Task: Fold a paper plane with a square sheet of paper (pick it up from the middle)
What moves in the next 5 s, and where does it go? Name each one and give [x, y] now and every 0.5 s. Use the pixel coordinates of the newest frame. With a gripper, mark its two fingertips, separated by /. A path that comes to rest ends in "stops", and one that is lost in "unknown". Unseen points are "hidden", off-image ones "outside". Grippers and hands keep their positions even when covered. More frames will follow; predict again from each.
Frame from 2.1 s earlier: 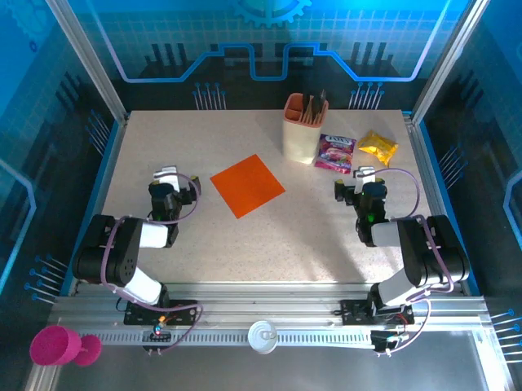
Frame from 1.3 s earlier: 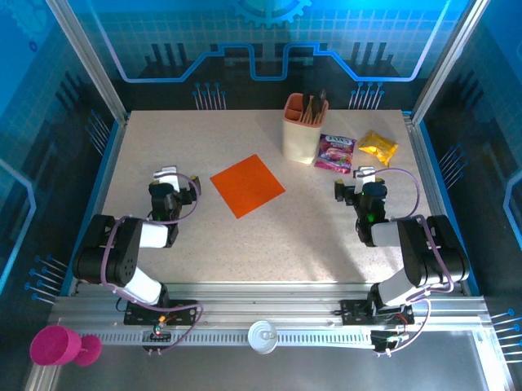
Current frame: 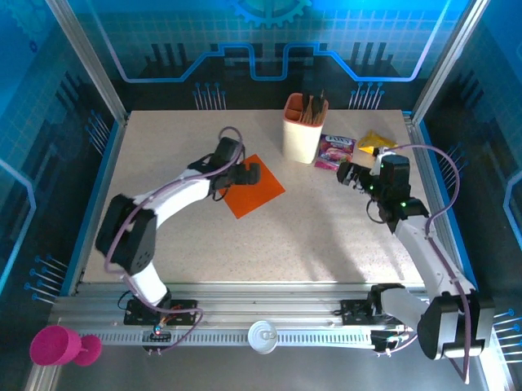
orange square paper sheet: [247, 185] [247, 185] [247, 185] [249, 191] [243, 212] [241, 217] stops
robot's left gripper: [226, 172]/[253, 172] [255, 176]/[281, 179] [263, 181]/[288, 184] [262, 198]/[287, 204] [257, 222]/[283, 227] [251, 217]/[278, 220] [231, 211]/[260, 208] [232, 217]/[259, 210] [231, 217]/[258, 211] [228, 220]/[255, 214] [227, 220]/[254, 215]
robot's right gripper: [344, 167]/[370, 175] [341, 190]/[366, 199] [343, 197]/[368, 206] [346, 199]/[370, 209] [346, 203]/[371, 213] [346, 204]/[371, 215] [330, 208]/[355, 214] [289, 232]/[315, 229] [290, 227]/[316, 225] [292, 223]/[319, 222] [298, 223]/[324, 223]

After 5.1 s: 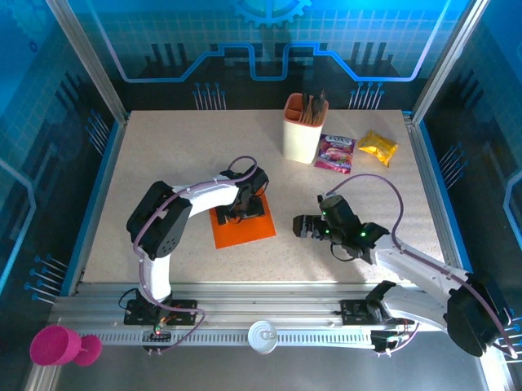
orange square paper sheet: [241, 217] [240, 214] [237, 215] [233, 215] [233, 215] [244, 209] [255, 204] [268, 204] [278, 216] [272, 217] [269, 217]
robot's left gripper: [227, 220]/[253, 215] [228, 219]/[250, 215] [223, 214]/[249, 212] [224, 208]/[248, 203] [219, 217]/[242, 212] [221, 219]/[241, 213] [223, 213]/[236, 211] [261, 202]/[270, 201] [270, 217]/[278, 215] [255, 219]/[269, 216] [248, 217]/[265, 215]
robot's right gripper: [298, 222]/[324, 222] [301, 222]/[328, 223] [302, 223]/[329, 224] [301, 225]/[327, 226] [301, 225]/[327, 226] [305, 221]/[331, 223] [307, 221]/[333, 223] [313, 217]/[339, 222] [315, 217]/[340, 221] [305, 220]/[328, 224] [293, 219]/[315, 220]

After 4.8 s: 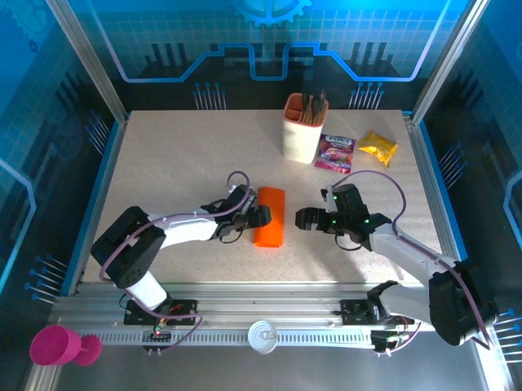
robot's right gripper: [298, 219]/[321, 221] [289, 216]/[310, 218] [282, 212]/[299, 215] [280, 209]/[293, 213] [283, 208]/[291, 211] [282, 211]/[287, 213] [278, 210]/[281, 211] [271, 213]/[274, 213] [272, 215]/[274, 215] [275, 217]/[275, 217] [275, 219]/[275, 219]

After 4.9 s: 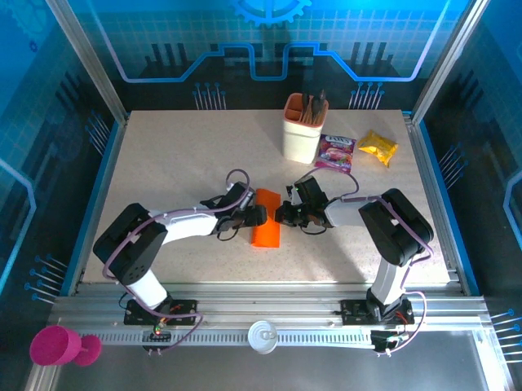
robot's left gripper: [242, 216]/[261, 215] [242, 215]/[261, 214] [243, 216]/[262, 216] [243, 216]/[262, 216] [243, 216]/[262, 217] [242, 216]/[262, 217] [241, 215]/[261, 215] [254, 207]/[265, 207] [263, 213]/[268, 213] [258, 218]/[262, 218] [256, 220]/[260, 221]
robot's right gripper: [275, 219]/[275, 219] [275, 219]/[275, 219] [275, 219]/[275, 219] [286, 197]/[286, 197] [278, 211]/[278, 211] [273, 213]/[274, 213] stops

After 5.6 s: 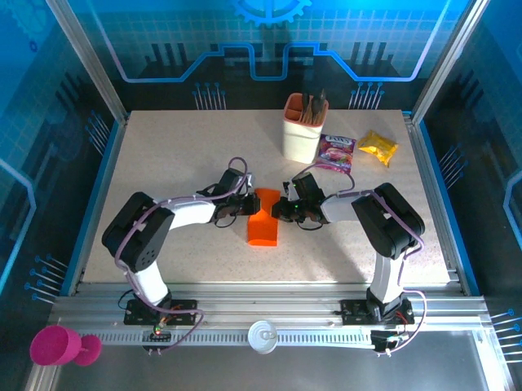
robot's left gripper: [257, 205]/[259, 205] [255, 209]/[256, 209] [259, 194]/[260, 194] [256, 202]/[257, 202] [256, 190]/[257, 190] [253, 194]/[255, 194] [262, 224]/[264, 224] [257, 237]/[259, 237] [254, 238]/[256, 238] [254, 185]/[255, 185] [256, 197]/[256, 197]

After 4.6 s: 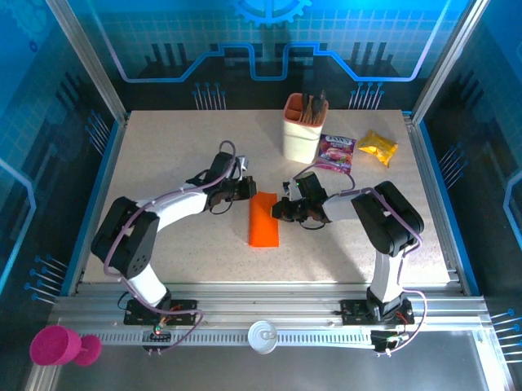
robot's left gripper: [254, 189]/[255, 189] [256, 197]/[257, 196] [257, 198]/[257, 198] stops
robot's right gripper: [272, 216]/[272, 216] [272, 216]/[272, 216] [272, 216]/[272, 216] [272, 215]/[272, 215] [271, 208]/[271, 208] [250, 226]/[250, 226] [251, 232]/[251, 232] [252, 239]/[252, 239] [254, 243]/[254, 243] [246, 232]/[246, 232] [251, 241]/[251, 241]

